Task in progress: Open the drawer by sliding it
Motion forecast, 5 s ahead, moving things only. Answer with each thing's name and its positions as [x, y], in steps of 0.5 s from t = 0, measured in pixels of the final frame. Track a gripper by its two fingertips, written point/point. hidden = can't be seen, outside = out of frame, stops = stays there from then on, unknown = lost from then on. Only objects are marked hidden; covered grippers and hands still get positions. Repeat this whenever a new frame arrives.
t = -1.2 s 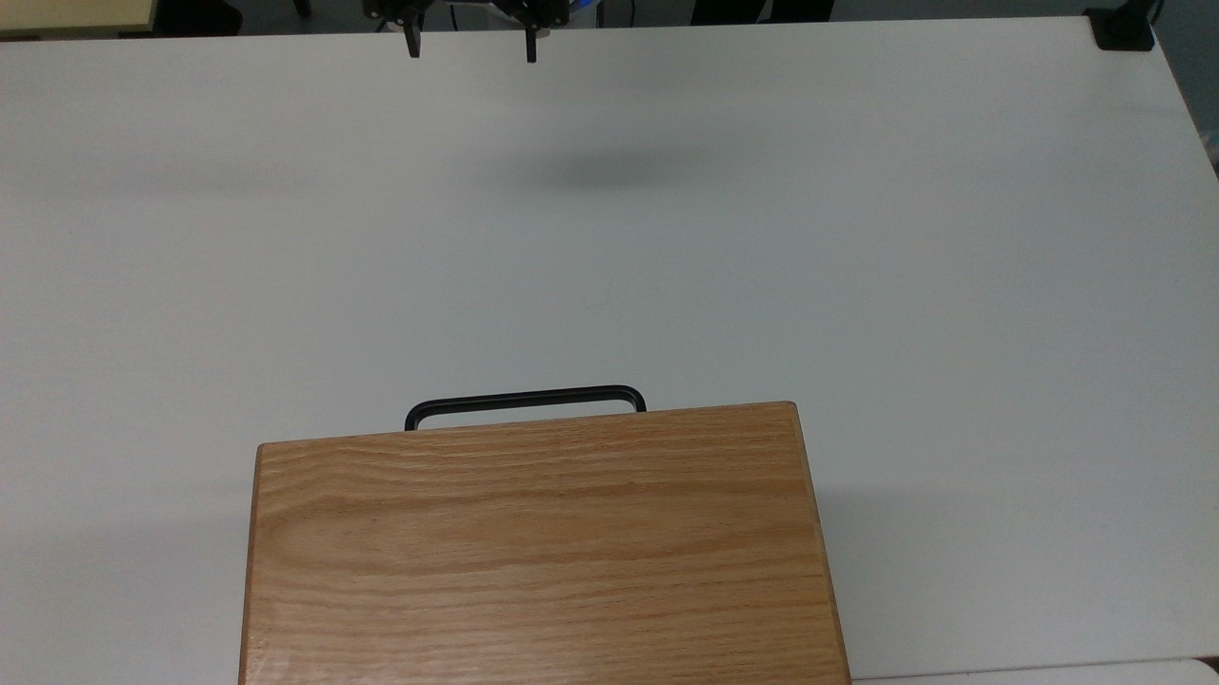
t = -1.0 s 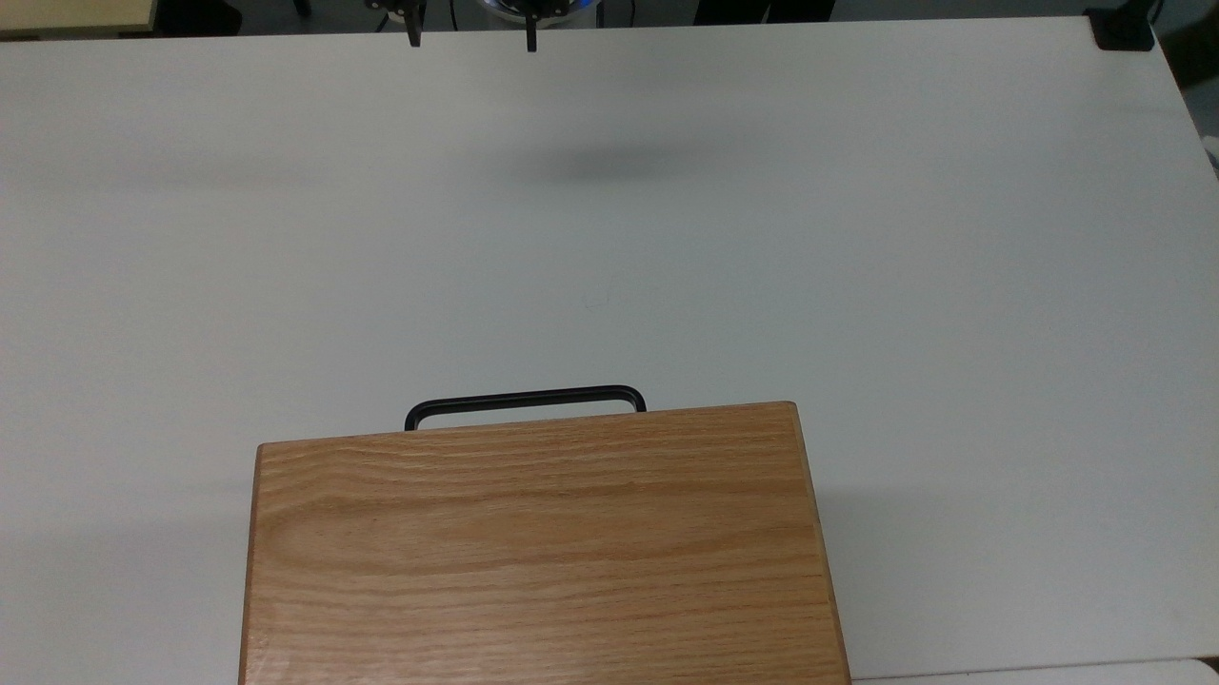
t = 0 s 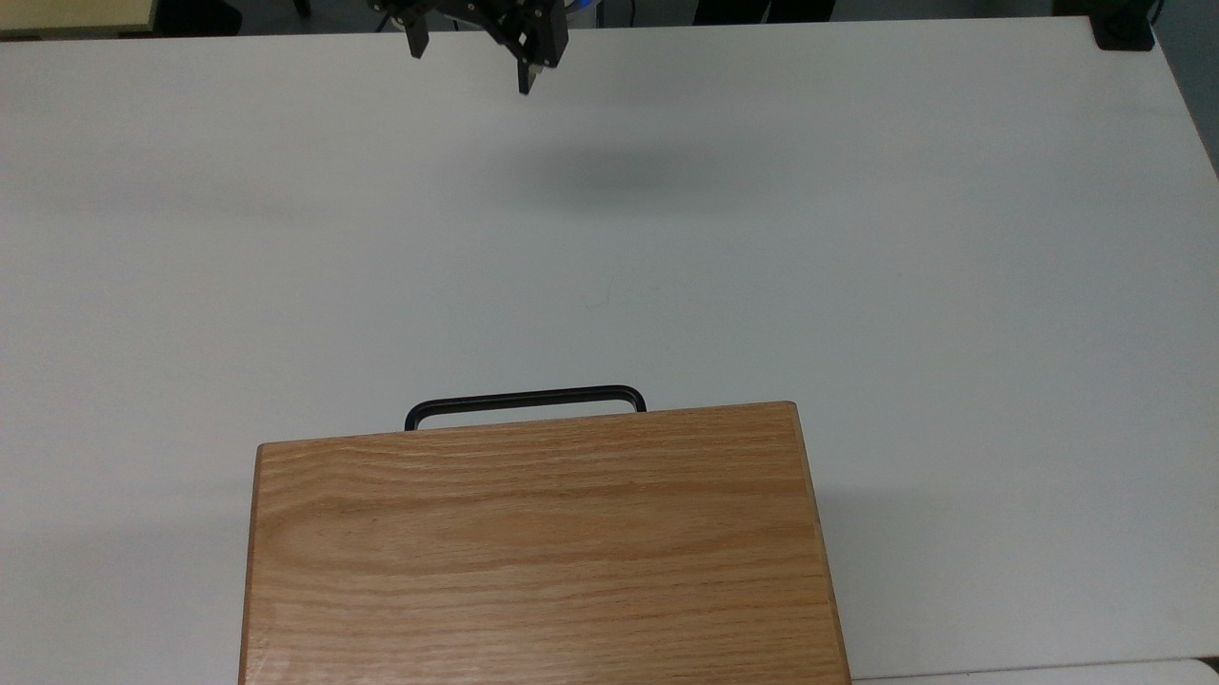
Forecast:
wooden drawer with black handle: [539, 567] [539, 567] [539, 567] [539, 567] [539, 567] [539, 567] [538, 556] [535, 495] [528, 372] [527, 347] [526, 337]
gripper: [429, 53]/[524, 86] [469, 115]/[528, 172] [483, 233]/[493, 290] [501, 335]/[498, 371] [543, 402]/[544, 421] [540, 404]/[540, 418] [535, 407]/[534, 415] [531, 347]/[531, 355] [525, 231]/[524, 236] [503, 186]/[499, 198] [461, 93]/[446, 132]

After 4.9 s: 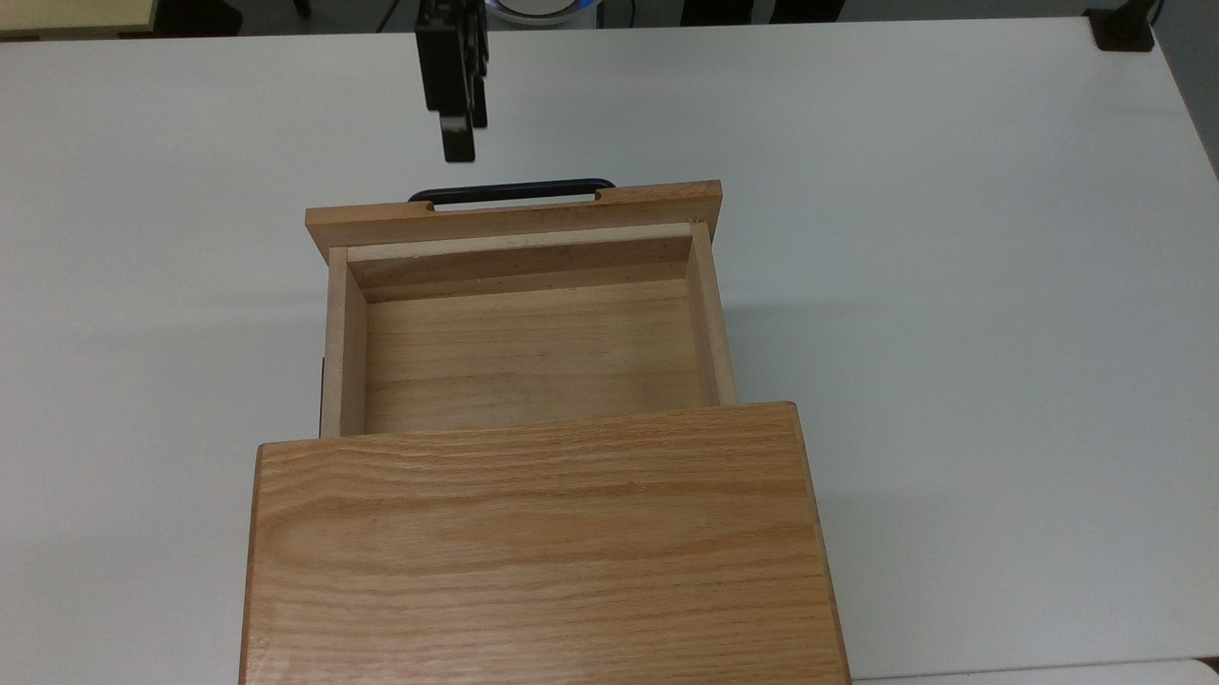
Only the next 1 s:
gripper: [474, 126]/[462, 157] [436, 18]/[457, 69] outside/[505, 28]

